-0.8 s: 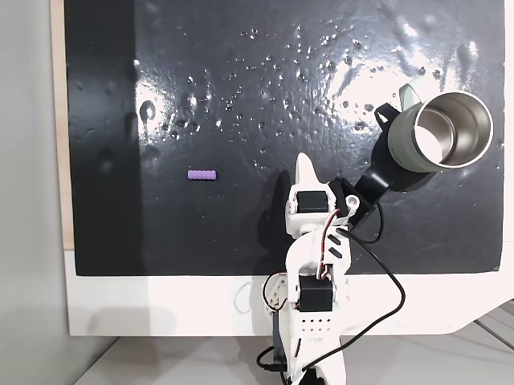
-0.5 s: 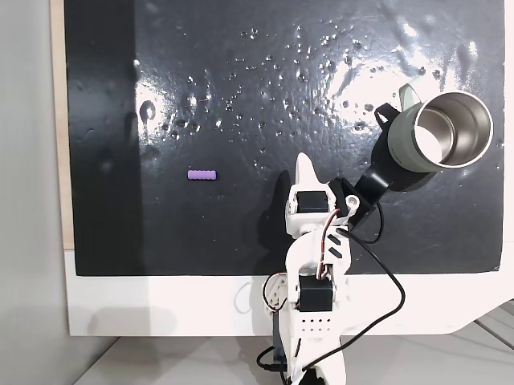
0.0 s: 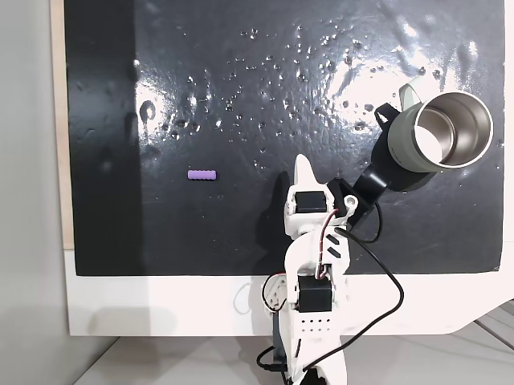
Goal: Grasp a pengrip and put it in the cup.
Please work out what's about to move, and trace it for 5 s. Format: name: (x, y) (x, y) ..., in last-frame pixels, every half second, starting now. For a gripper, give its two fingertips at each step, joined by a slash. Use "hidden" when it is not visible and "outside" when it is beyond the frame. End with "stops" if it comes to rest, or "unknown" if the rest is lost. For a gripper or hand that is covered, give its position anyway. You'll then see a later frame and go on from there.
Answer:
gripper: (308, 159)/(308, 159) (282, 164)/(282, 164) (251, 167)/(251, 166) (219, 173)/(220, 140) (210, 174)/(217, 130) (212, 182)/(219, 142) (211, 179)/(217, 141) (211, 181)/(217, 145) (208, 174)/(208, 171) (199, 167)/(199, 165) (199, 143)/(199, 141)

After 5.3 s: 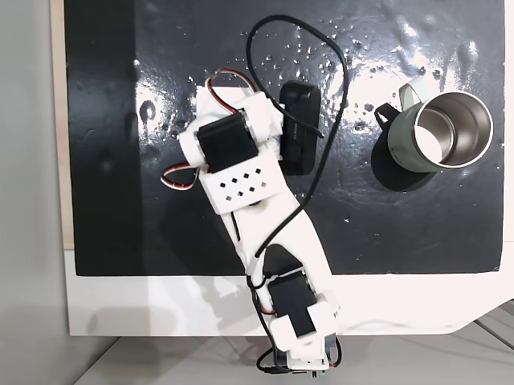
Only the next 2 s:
purple pen grip: hidden (253, 125) (353, 122) (461, 120) (497, 110)
gripper: (228, 126)/(228, 124) (258, 123)/(258, 121) (368, 135)/(368, 134) (478, 119)/(479, 118) outside

